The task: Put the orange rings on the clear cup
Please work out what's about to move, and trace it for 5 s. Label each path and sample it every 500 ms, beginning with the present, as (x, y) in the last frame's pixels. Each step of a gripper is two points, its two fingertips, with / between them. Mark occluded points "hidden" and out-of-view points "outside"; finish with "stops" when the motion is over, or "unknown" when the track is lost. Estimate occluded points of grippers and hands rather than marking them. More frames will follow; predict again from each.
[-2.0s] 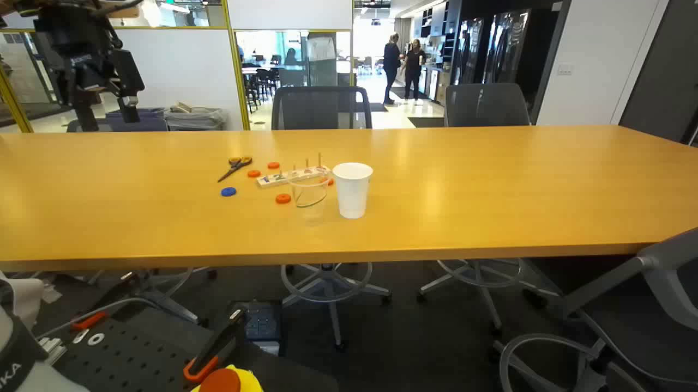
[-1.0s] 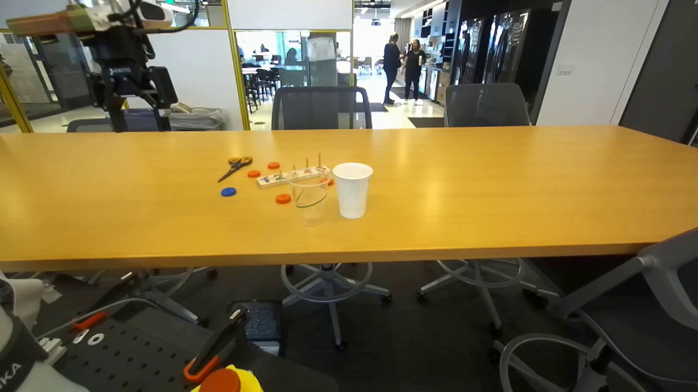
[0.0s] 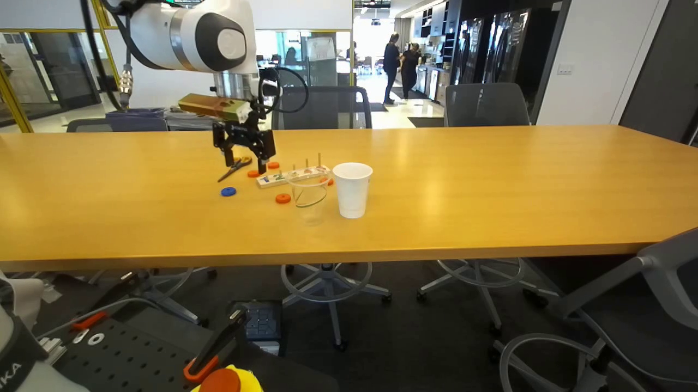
orange ring: (282, 198) (282, 198) (282, 198) (282, 198) (282, 198) (282, 199) (282, 200) (282, 184) (283, 149) (293, 144) (290, 161)
gripper: (262, 174)/(232, 167) (279, 186)/(252, 178) (285, 196)/(260, 187) (287, 202)/(265, 191) (291, 202)/(270, 191) (293, 202)/(273, 191) (290, 202)/(280, 197) (288, 198)/(279, 194) (290, 153)/(281, 150) (302, 147)/(294, 143) (296, 167)/(289, 162)

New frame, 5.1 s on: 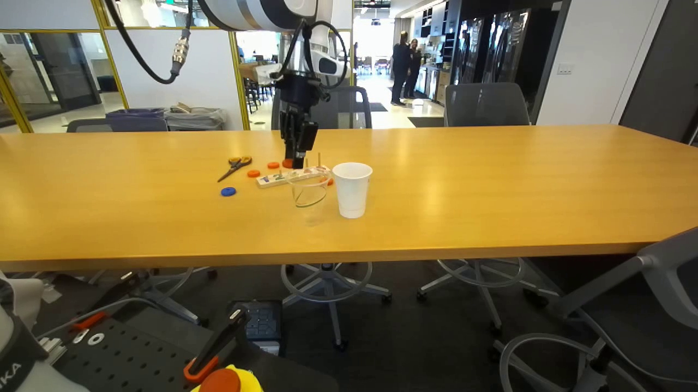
orange ring: (289, 163) (301, 172) (309, 177) (307, 215) stops
gripper: (297, 169)/(290, 163) (308, 177)/(302, 171) (314, 180)/(309, 173) (319, 170)/(308, 158) (311, 139)/(294, 129) (316, 163)/(294, 154) (331, 175)/(308, 167) (337, 180)/(314, 173) (341, 184)/(318, 177) (342, 186)/(319, 179) (337, 187)/(326, 184)

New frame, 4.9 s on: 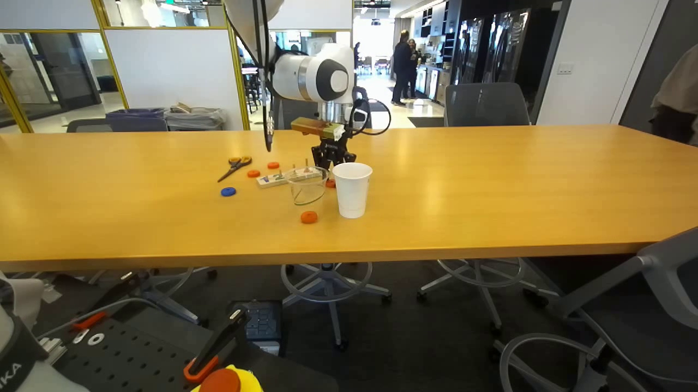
orange ring: (332, 183) (336, 176) (326, 147) (315, 134) (302, 152) (300, 182) (307, 209) stops
gripper: (338, 187)/(326, 183) (340, 182)/(330, 178) (341, 142)/(331, 139) (320, 135)/(309, 132) (305, 161)/(295, 157) (301, 170)/(290, 166) (310, 163)/(291, 155) (275, 156)/(255, 148) (246, 162)/(224, 155) (253, 164)/(229, 158) (253, 164)/(228, 159)

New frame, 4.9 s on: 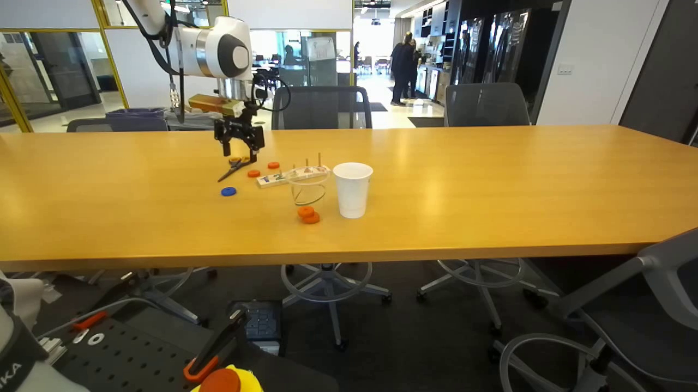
orange ring: (253, 173) (253, 173) (253, 173) (253, 173) (253, 173) (253, 173) (255, 173) (265, 160) (278, 138) (289, 133) (295, 150)
gripper: (253, 162)/(228, 157) (257, 171)/(234, 165) (266, 174)/(243, 168) (270, 174)/(246, 169) (269, 174)/(245, 170) (266, 175)/(244, 171) (263, 176)/(252, 174) (270, 167)/(260, 166) (285, 138)/(276, 137) (299, 134)/(290, 132) (301, 152)/(293, 149)

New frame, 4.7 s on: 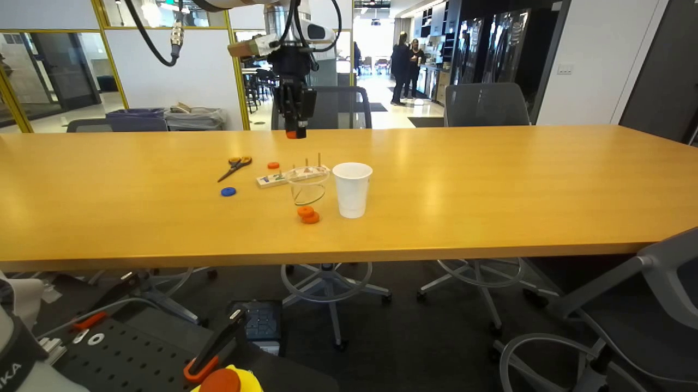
orange ring: (292, 134) (296, 158) (300, 183) (309, 201) (316, 209) stops
gripper: (301, 138)/(292, 136) (301, 158)/(293, 154) (301, 169)/(293, 165) (307, 169)/(291, 161) (295, 151)/(276, 144) (281, 156)/(259, 150) (291, 160)/(267, 155) (287, 157)/(262, 152) (283, 161)/(259, 156) stops

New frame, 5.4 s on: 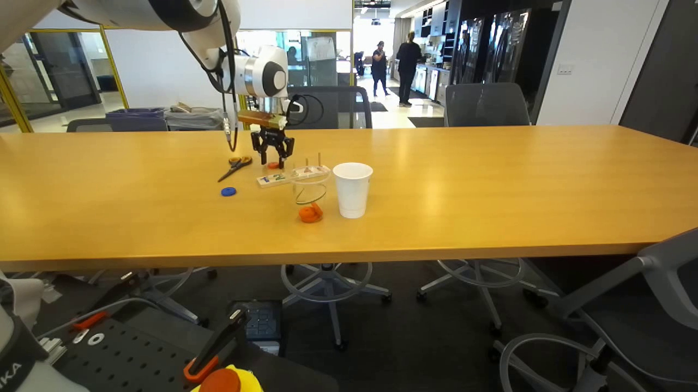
orange ring: (274, 166) (283, 156) (292, 146) (304, 133) (305, 135) (298, 151) (298, 156) (298, 160) (300, 169) (307, 202) (309, 206)
gripper: (281, 168)/(265, 164) (284, 167)/(273, 165) (297, 153)/(287, 151) (311, 135)/(301, 133) (313, 138)/(303, 135) (307, 155)/(297, 152) (303, 169)/(293, 165) (301, 169)/(292, 165) (306, 169)/(297, 164) (311, 168)/(293, 158) (280, 163)/(259, 154)

